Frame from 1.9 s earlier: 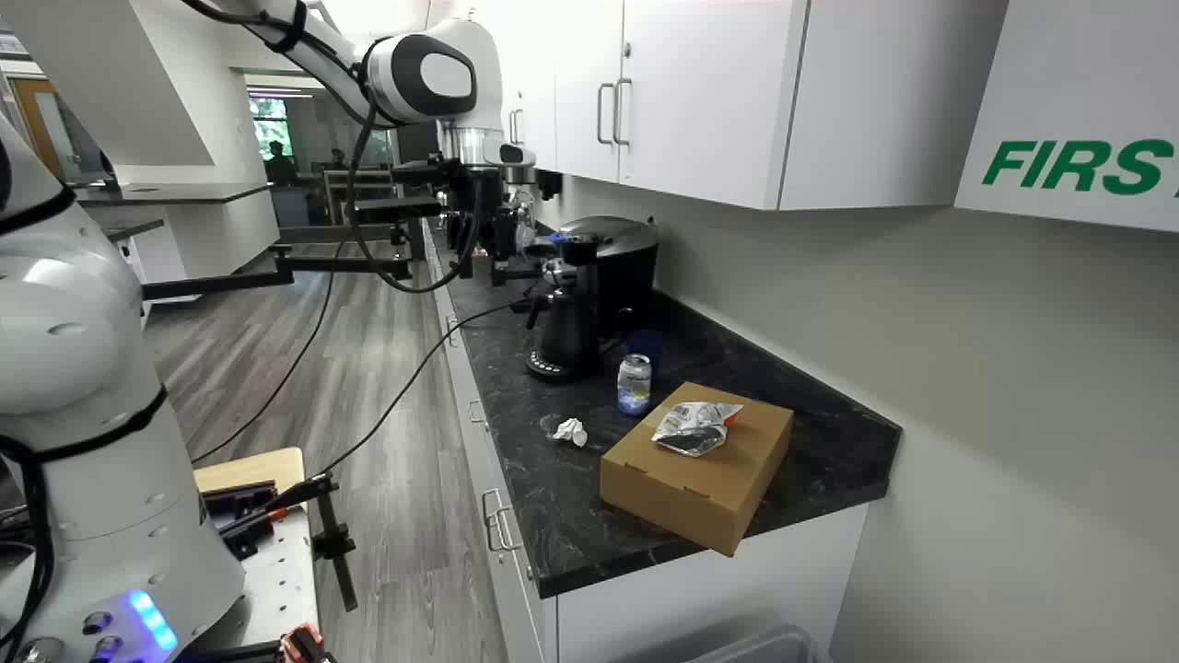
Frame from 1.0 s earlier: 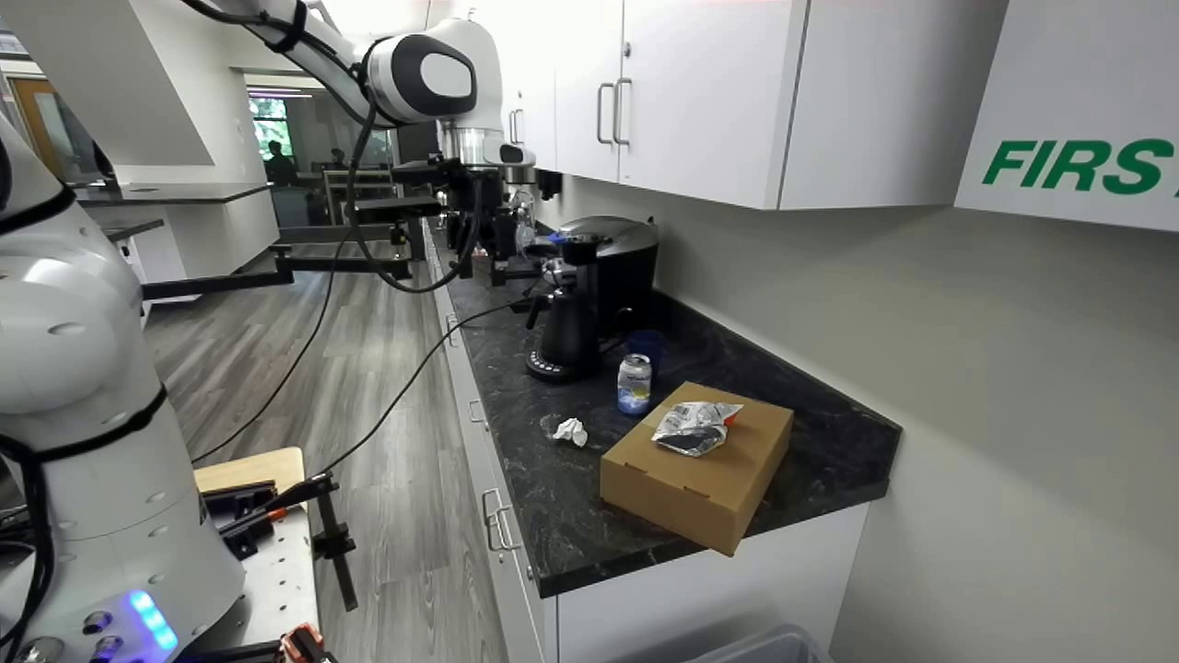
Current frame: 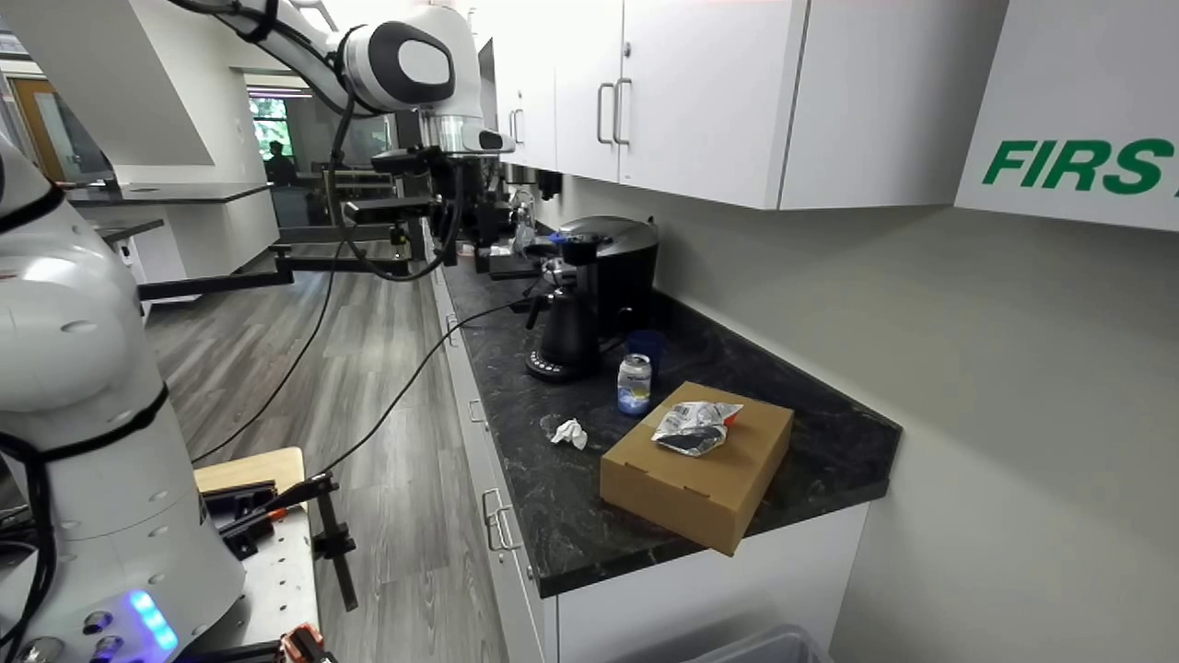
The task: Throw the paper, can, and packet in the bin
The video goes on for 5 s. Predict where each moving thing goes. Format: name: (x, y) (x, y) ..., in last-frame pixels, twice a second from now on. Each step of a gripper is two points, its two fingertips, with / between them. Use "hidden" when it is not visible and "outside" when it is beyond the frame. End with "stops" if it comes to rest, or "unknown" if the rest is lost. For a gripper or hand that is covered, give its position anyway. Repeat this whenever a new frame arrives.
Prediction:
gripper: (485, 272)/(455, 266) (478, 308)/(449, 300) (500, 371)/(468, 362) (557, 379)/(523, 373) (561, 394)/(528, 388) (551, 411)/(518, 405) (561, 416)/(529, 408) (598, 410)/(565, 405) (588, 429)/(555, 423) stops

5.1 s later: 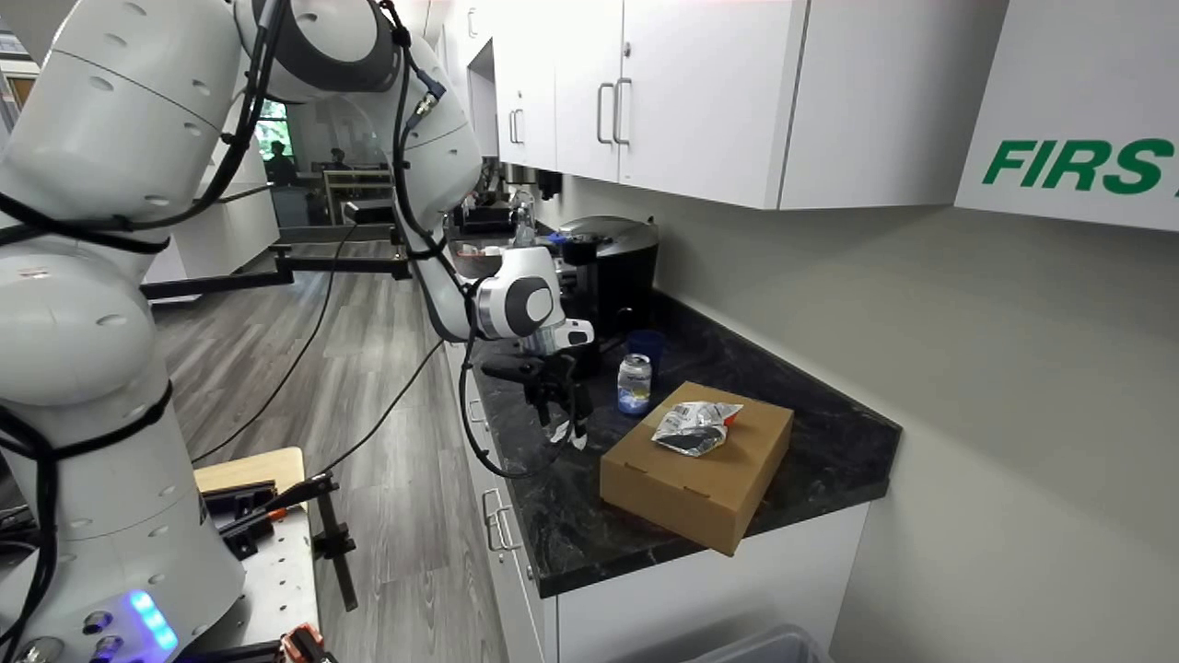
crumpled white paper: (569, 433) (571, 433) (575, 434) (575, 418) (572, 369) (577, 326) (586, 313) (611, 311) (661, 333) (726, 344) (755, 344)
gripper: (580, 433)/(548, 424) (580, 435)/(558, 429) (573, 435)/(568, 433) (570, 429)/(569, 429) (558, 364)/(557, 364) (571, 327)/(570, 327) (581, 313)/(581, 313) (600, 311)/(599, 310) (651, 341)/(650, 340) (710, 349)/(708, 348) (751, 346)/(748, 346)

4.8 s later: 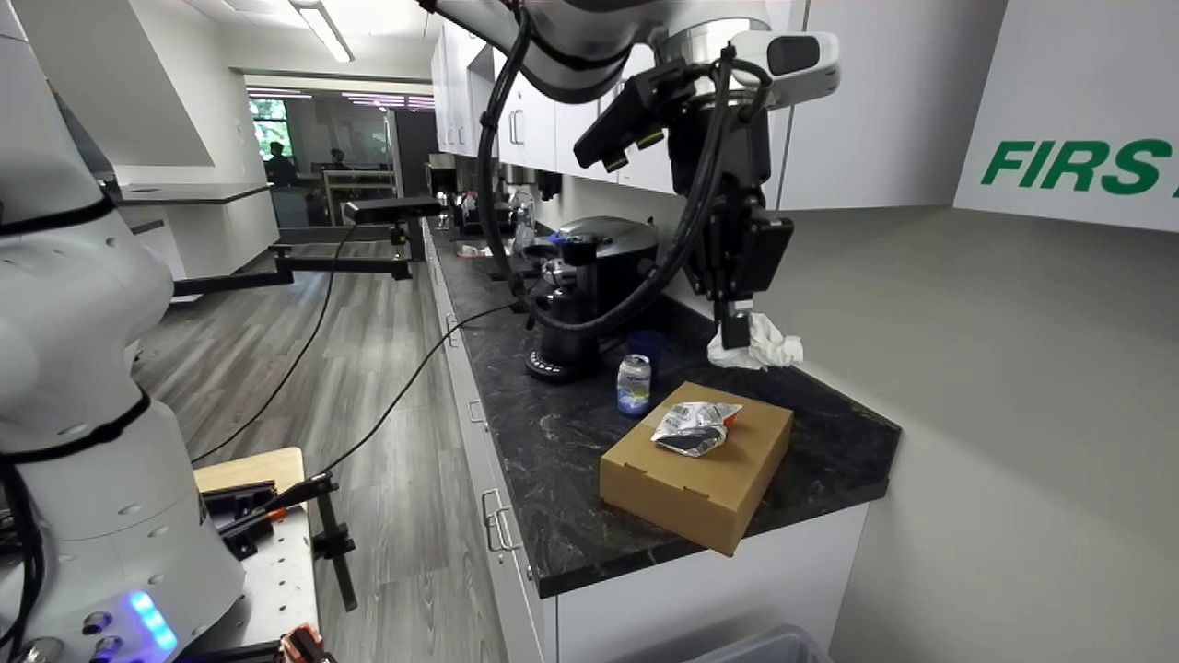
gripper: (738, 347)/(735, 346) (766, 344)/(756, 344) (804, 336)/(752, 338) (811, 328)/(725, 332) (749, 339)/(665, 330) (582, 314)/(523, 303) (502, 318)/(460, 313) (496, 343)/(459, 339) (523, 339)/(488, 340) (538, 348)/(507, 352) (567, 356)/(536, 360)

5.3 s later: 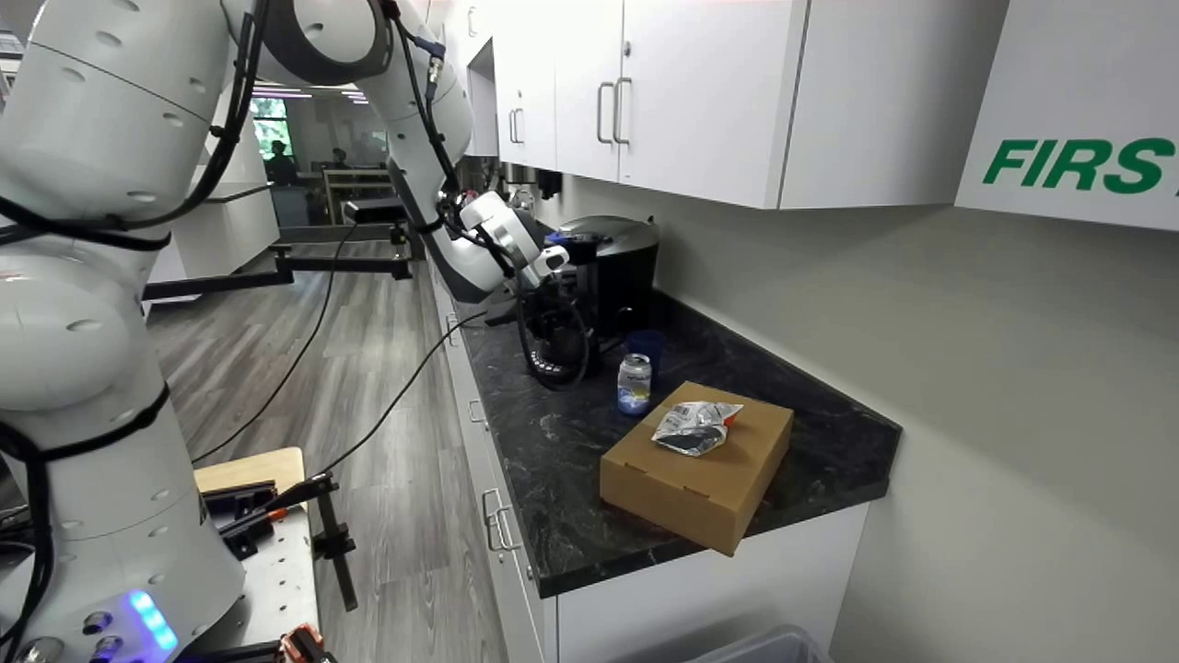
blue and white drink can: (634, 385) (634, 385) (634, 385) (634, 385) (634, 385) (634, 385) (631, 383) (614, 377) (587, 359) (566, 331) (551, 309)
gripper: (591, 345)/(561, 350) (620, 338)/(589, 347) (625, 347)/(594, 357) (640, 345)/(609, 354) (652, 361)/(622, 371) (650, 366)/(620, 375) (643, 370)/(621, 376) (641, 372)/(621, 377) (599, 349)/(578, 349) (586, 320)/(567, 321) (569, 301)/(552, 300)

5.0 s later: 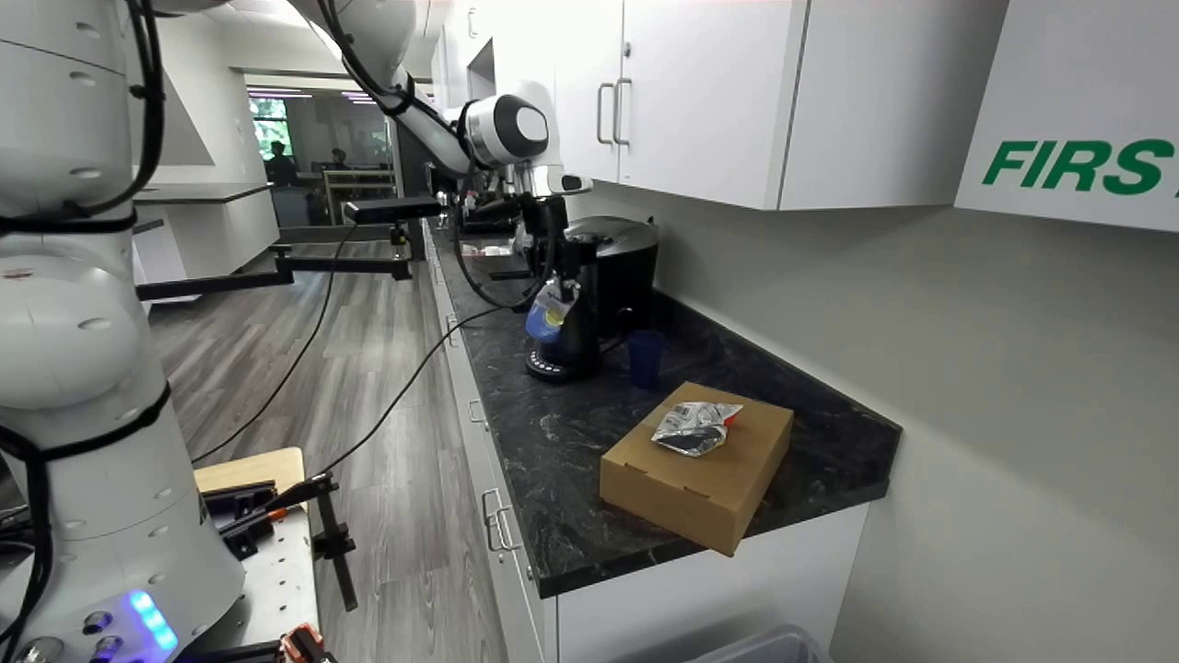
blue and white drink can: (551, 309) (580, 292) (626, 309) (698, 312) (765, 324) (817, 372) (821, 485) hidden hidden hidden hidden
gripper: (569, 301)/(552, 300) (597, 280)/(581, 281) (644, 295)/(630, 297) (714, 298)/(701, 301) (792, 299)/(770, 304) (855, 352)/(816, 352) (874, 375)/(822, 373) (884, 366)/(814, 366) (864, 371)/(781, 363) (667, 277)/(613, 280) (539, 261)/(498, 263)

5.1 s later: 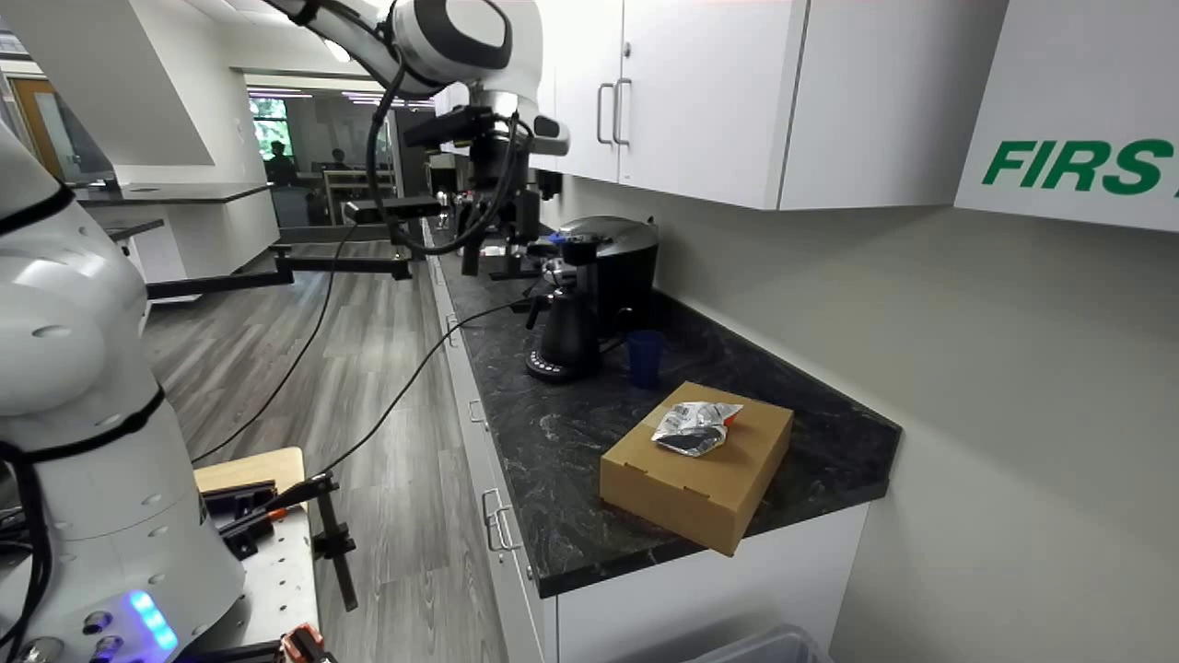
gripper: (514, 276)/(475, 275) (480, 314)/(446, 309) (546, 339)/(509, 336) (602, 335)/(564, 343) (623, 330)/(586, 343) (640, 345)/(605, 358) (643, 360)/(609, 369) (644, 362)/(611, 370) (664, 369)/(634, 374) (673, 385)/(649, 387) (678, 414)/(658, 411)

